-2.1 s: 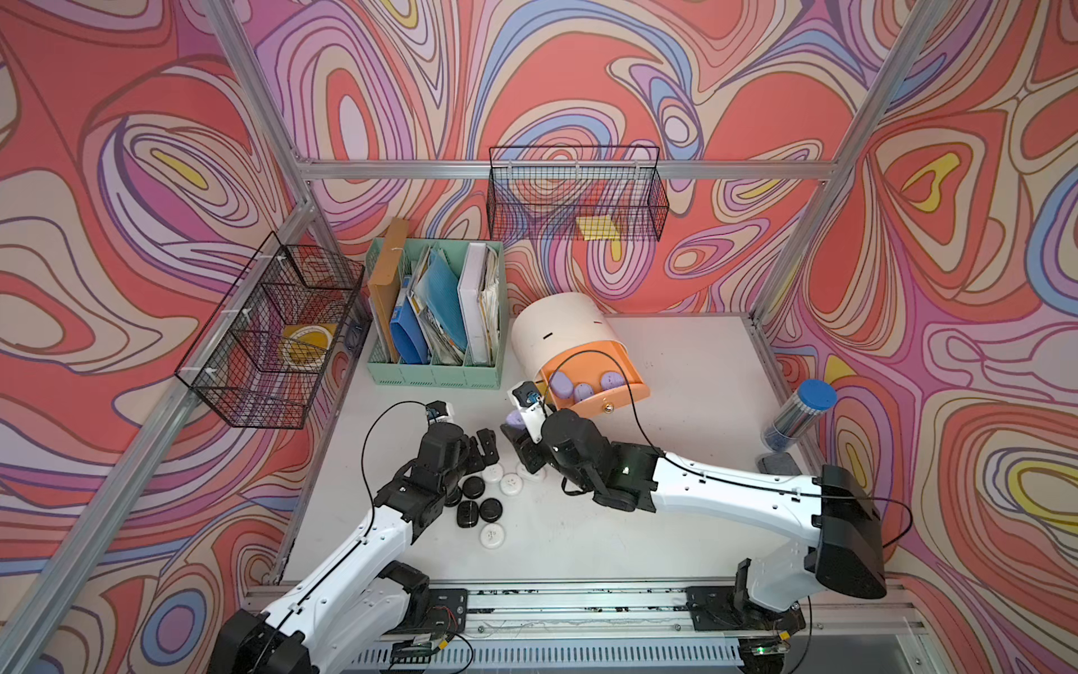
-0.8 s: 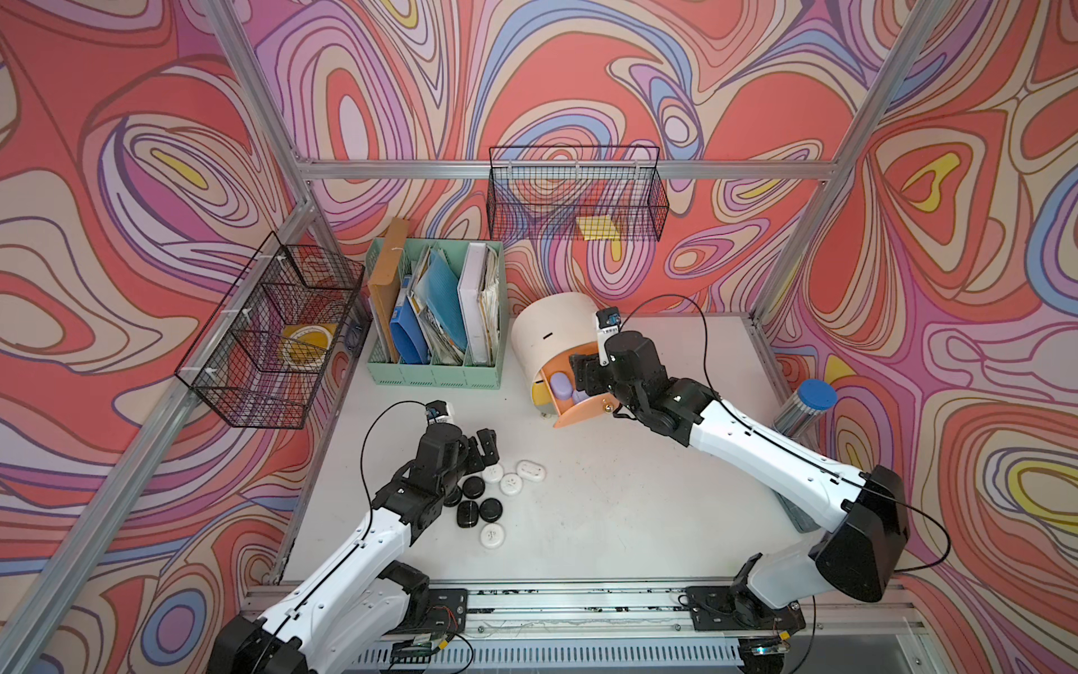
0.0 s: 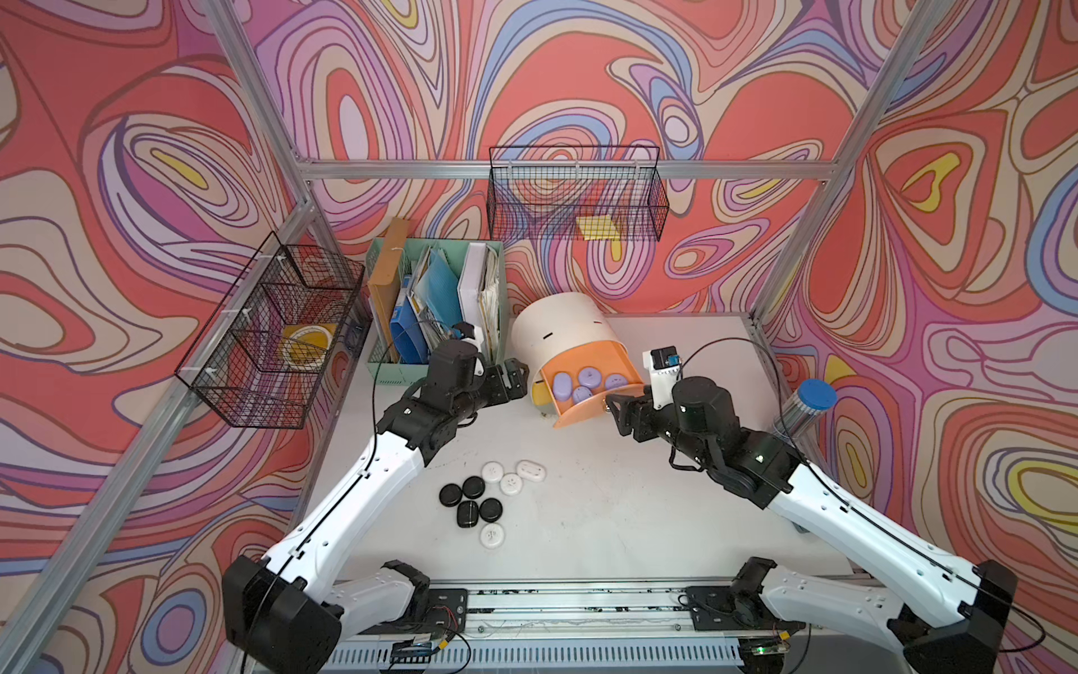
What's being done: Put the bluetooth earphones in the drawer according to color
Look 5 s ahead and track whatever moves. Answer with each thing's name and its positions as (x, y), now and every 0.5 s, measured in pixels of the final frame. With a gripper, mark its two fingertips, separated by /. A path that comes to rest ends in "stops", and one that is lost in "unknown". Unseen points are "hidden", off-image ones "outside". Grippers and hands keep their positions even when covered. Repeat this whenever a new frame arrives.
orange drawer: (593, 382) (593, 382) (593, 382) (590, 379) (582, 371) (578, 360) stops
robot's left gripper: (488, 379)/(527, 370) (528, 318)/(572, 315) (537, 325)/(578, 328) (540, 323)/(579, 326) (540, 323)/(579, 326) (542, 325)/(581, 327) (541, 337)/(581, 337) (536, 342)/(576, 341) (524, 355)/(565, 354) stops
robot's right gripper: (609, 397)/(644, 389) (614, 430)/(642, 425) (607, 430)/(629, 427) (594, 399)/(615, 399) (584, 372)/(602, 374) (578, 360)/(593, 362) (585, 365)/(600, 367) (574, 360)/(588, 362) (584, 385)/(598, 388) (576, 380)/(587, 383) (576, 376)/(584, 380)

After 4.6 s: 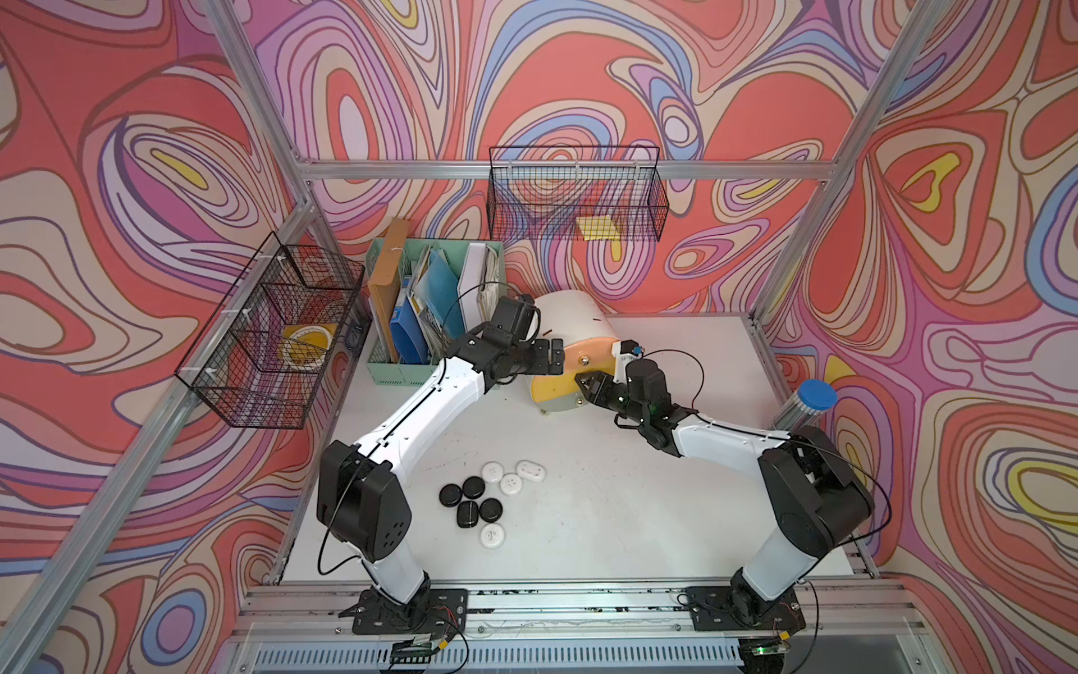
robot's left gripper: (522, 356)/(563, 356) (520, 354)/(561, 354) (520, 355)/(561, 354) (520, 354)/(561, 354) (521, 355)/(562, 355) (519, 360)/(560, 359) (490, 398)/(532, 393) (466, 483)/(506, 473) (469, 521)/(510, 515) (466, 535)/(499, 531) (472, 534)/(497, 531)
robot's right gripper: (577, 377)/(588, 380) (576, 376)/(584, 380) (577, 376)/(583, 379) (581, 381)/(587, 384) (595, 404)/(600, 407) (594, 415)/(600, 417) (592, 420)/(611, 425) (597, 435)/(626, 437) (597, 449)/(629, 451) stops

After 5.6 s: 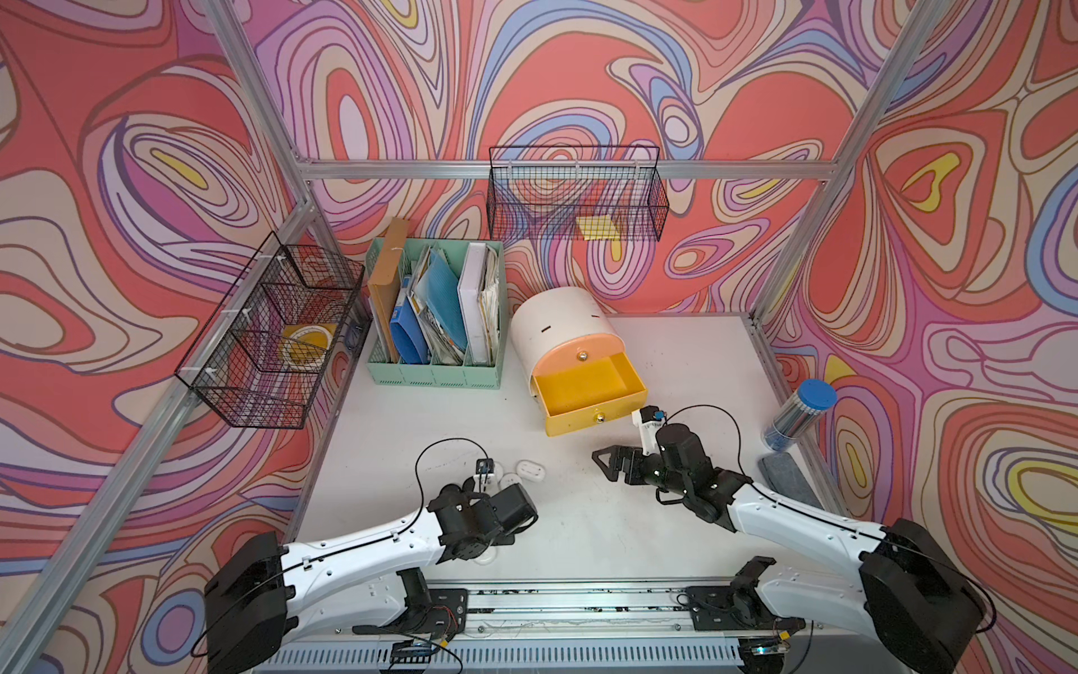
robot's left gripper: (484, 521)/(504, 519) (479, 509)/(514, 509) (458, 550)/(498, 547) (463, 550)/(491, 546) (462, 557)/(484, 554) (479, 527)/(502, 525) (523, 427)/(547, 428) (559, 380)/(583, 383) (539, 387)/(583, 393) (487, 427)/(534, 430) (470, 448)/(516, 447)
robot's right gripper: (595, 456)/(626, 456) (591, 465)/(622, 464) (588, 470)/(619, 470) (587, 471)/(618, 471) (586, 470)/(616, 469) (583, 470)/(613, 469) (576, 476)/(605, 472) (565, 494)/(595, 481) (554, 498)/(585, 478) (536, 490)/(558, 471) (524, 484)/(543, 467)

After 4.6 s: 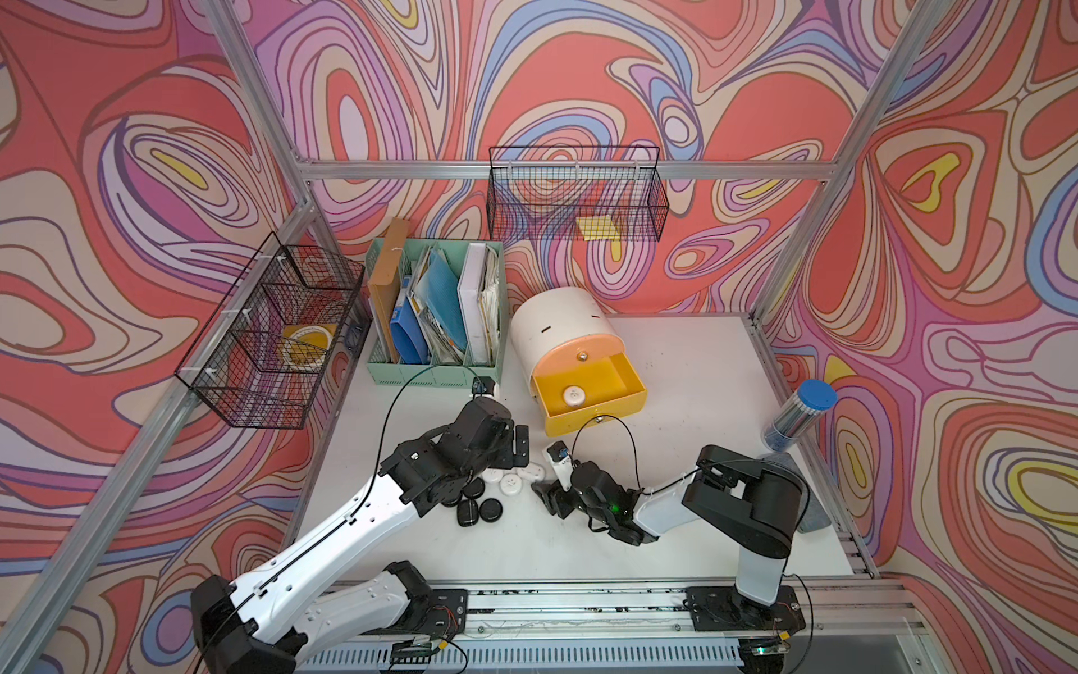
white oval earphone case: (531, 470) (531, 470) (523, 470) (515, 467) (517, 443) (547, 406) (598, 372) hidden (618, 388) stops
robot's left gripper: (480, 432)/(526, 434) (470, 450)/(516, 448) (465, 452)/(511, 449) (450, 456)/(496, 449) (440, 462)/(487, 454) (449, 465)/(495, 458) (457, 465)/(502, 459) (463, 467)/(507, 462) (476, 468)/(515, 466) (482, 473)/(512, 471) (481, 477)/(511, 475)
robot's right gripper: (534, 487)/(554, 470) (520, 482)/(539, 465) (513, 477)/(526, 466) (512, 489)/(525, 476) (503, 454)/(518, 440) (550, 408)/(566, 398) (591, 381)/(608, 375) (589, 374)/(619, 365) (610, 403)/(645, 394) (617, 424)/(650, 417) (617, 430)/(649, 423)

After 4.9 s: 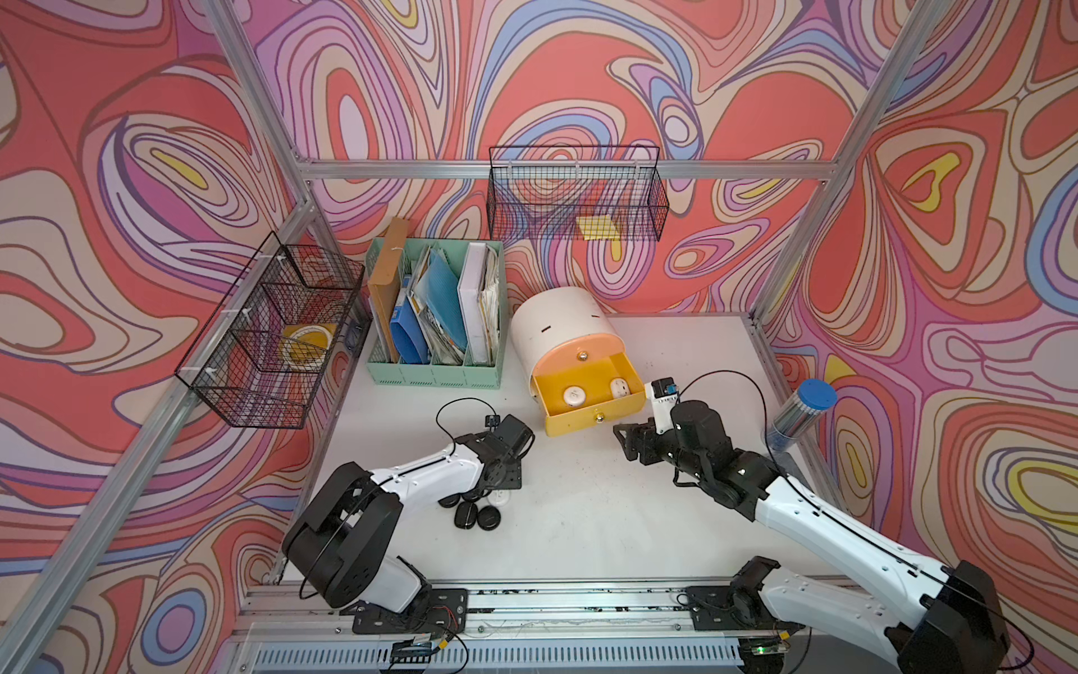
robot's left gripper: (481, 476)/(511, 475) (482, 476)/(512, 474) (491, 471)/(509, 470) (494, 461)/(514, 460) (530, 398)/(552, 398) (549, 389)/(571, 391) (532, 394)/(576, 398) (491, 437)/(536, 439) (473, 455)/(517, 453) (465, 456)/(509, 451) (460, 456)/(503, 449)
robot's right gripper: (616, 428)/(649, 421) (618, 432)/(650, 425) (620, 434)/(652, 427) (620, 438)/(651, 432) (619, 444)/(649, 438) (619, 450)/(649, 444) (614, 456)/(646, 449) (604, 475)/(632, 464) (577, 498)/(604, 479) (540, 517)/(566, 487) (513, 519)/(536, 485)

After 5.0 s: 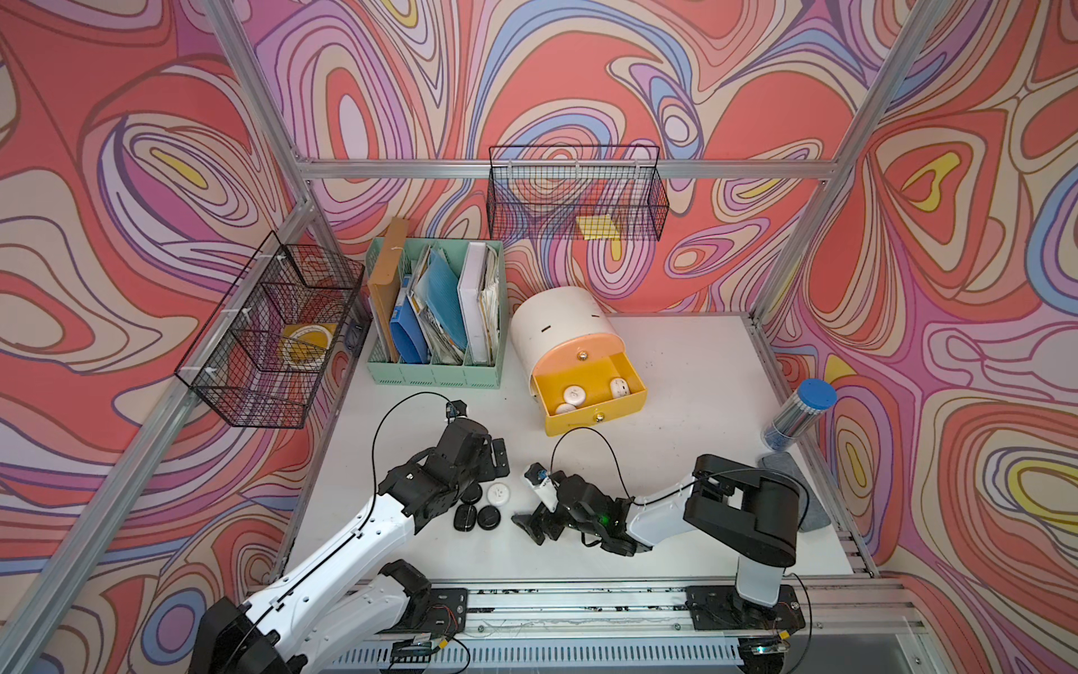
white round earphone case: (499, 494) (499, 494) (501, 492) (505, 489) (510, 467) hidden hidden hidden (598, 388) stops
robot's left gripper: (460, 456)/(504, 449) (457, 457)/(500, 449) (455, 456)/(498, 447) (449, 459)/(492, 449) (443, 461)/(486, 451) (443, 464)/(486, 453) (445, 466)/(488, 455) (450, 469)/(493, 459) (472, 434)/(515, 427) (501, 373)/(546, 368) (512, 310)/(558, 306)
robot's right gripper: (515, 520)/(539, 486) (494, 510)/(513, 481) (484, 498)/(497, 480) (498, 500)/(510, 483) (499, 466)/(513, 451) (535, 412)/(550, 402) (570, 388)/(588, 380) (569, 384)/(600, 373) (589, 399)/(626, 388) (606, 433)/(646, 423) (589, 448)/(623, 439)

